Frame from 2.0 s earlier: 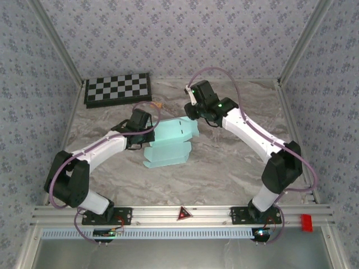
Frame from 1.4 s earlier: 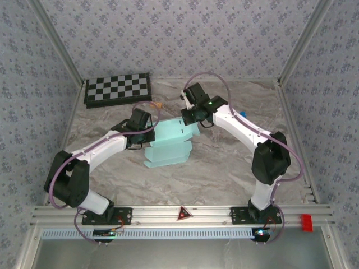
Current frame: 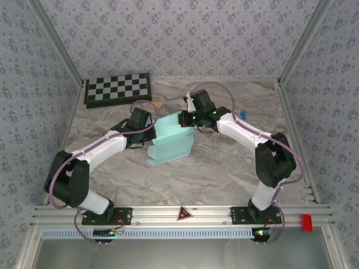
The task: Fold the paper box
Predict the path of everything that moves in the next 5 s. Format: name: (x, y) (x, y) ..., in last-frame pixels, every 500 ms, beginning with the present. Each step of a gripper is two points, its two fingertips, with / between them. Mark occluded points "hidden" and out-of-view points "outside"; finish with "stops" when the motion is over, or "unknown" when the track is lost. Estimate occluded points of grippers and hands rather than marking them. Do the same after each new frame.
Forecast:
robot's right gripper: (180, 120)/(180, 120) (189, 124)/(189, 124) (192, 124)/(192, 124) (197, 126)/(197, 126) (196, 127)/(196, 127) (189, 124)/(189, 124) (184, 125)/(184, 125) (185, 124)/(186, 124) (193, 112)/(201, 110) (210, 113)/(218, 113) (203, 118)/(210, 116)

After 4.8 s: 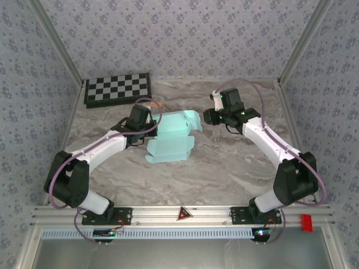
robot's right gripper: (206, 116)/(214, 114) (198, 121)/(204, 118) (190, 125)/(195, 122) (186, 128)/(191, 125) (185, 130)/(191, 126) (184, 126)/(190, 122) (185, 123)/(191, 119) (186, 121)/(191, 118) (187, 121)/(191, 118) (189, 119)/(193, 117) (191, 118)/(194, 116)

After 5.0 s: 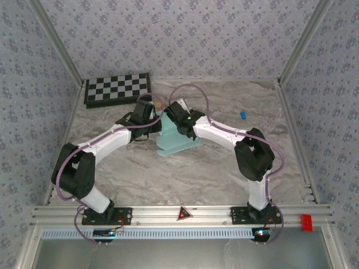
robot's right gripper: (191, 118)/(194, 116) (193, 117)/(195, 115) (193, 116)/(195, 115) (191, 118)/(193, 117) (189, 120)/(192, 119) (185, 122)/(192, 118) (185, 122)/(192, 118) (188, 121)/(192, 119) stops

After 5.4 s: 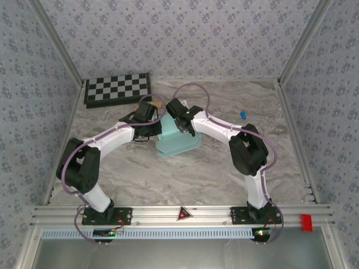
mint green paper box: (177, 133) (177, 133) (177, 133) (177, 134) (177, 134) (177, 134) (177, 134) (178, 133) (178, 130) (177, 128) (176, 125)
robot's right gripper: (189, 123)/(192, 121) (189, 124)/(192, 122) (190, 122)/(192, 121) (191, 122)/(193, 121) (190, 123)/(191, 123) (188, 126)/(192, 124) (183, 126)/(193, 122) (185, 120)/(197, 117) (192, 110)/(205, 109) (195, 113)/(206, 115) (186, 119)/(195, 122)

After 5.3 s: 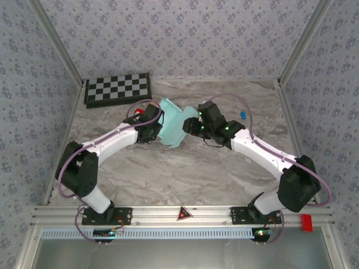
mint green paper box: (175, 123) (175, 123) (174, 123) (176, 125) (181, 129) (188, 136) (193, 141) (195, 138) stops
robot's left gripper: (152, 131)/(153, 131) (152, 132)/(153, 131) (152, 132)/(153, 131) (151, 137)/(161, 127) (147, 130)/(161, 122) (138, 124)/(155, 121) (138, 127)/(154, 126) (139, 132)/(155, 131) (141, 133)/(157, 132) (149, 129)/(162, 132) (156, 126)/(164, 134)
robot's right gripper: (186, 126)/(193, 128) (185, 129)/(187, 130) (188, 130)/(188, 130) (191, 130)/(191, 130) (195, 125)/(195, 125) (202, 126)/(202, 126) (199, 125)/(199, 125) (198, 123)/(198, 123) (194, 123)/(194, 115) (200, 111)/(204, 100) (222, 130)/(232, 124)

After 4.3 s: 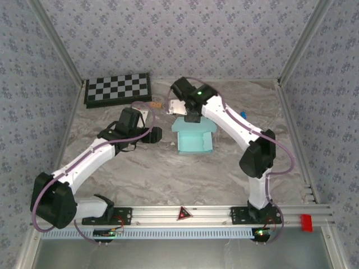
robot's left gripper: (144, 131)/(159, 133) (152, 127)/(162, 132) (163, 127)/(168, 134) (170, 124)/(174, 129) (174, 124)/(177, 127) (176, 124)/(176, 125) (176, 126)/(176, 126) (172, 129)/(172, 129) (169, 132)/(169, 132) stops
robot's right gripper: (194, 117)/(195, 106) (216, 120)/(225, 111) (229, 144)/(241, 142) (223, 147)/(233, 148) (221, 147)/(232, 148) (220, 149)/(230, 150) (217, 146)/(227, 148) (212, 140)/(221, 142) (207, 139)/(214, 141) (204, 142)/(210, 143) (205, 142)/(211, 143)

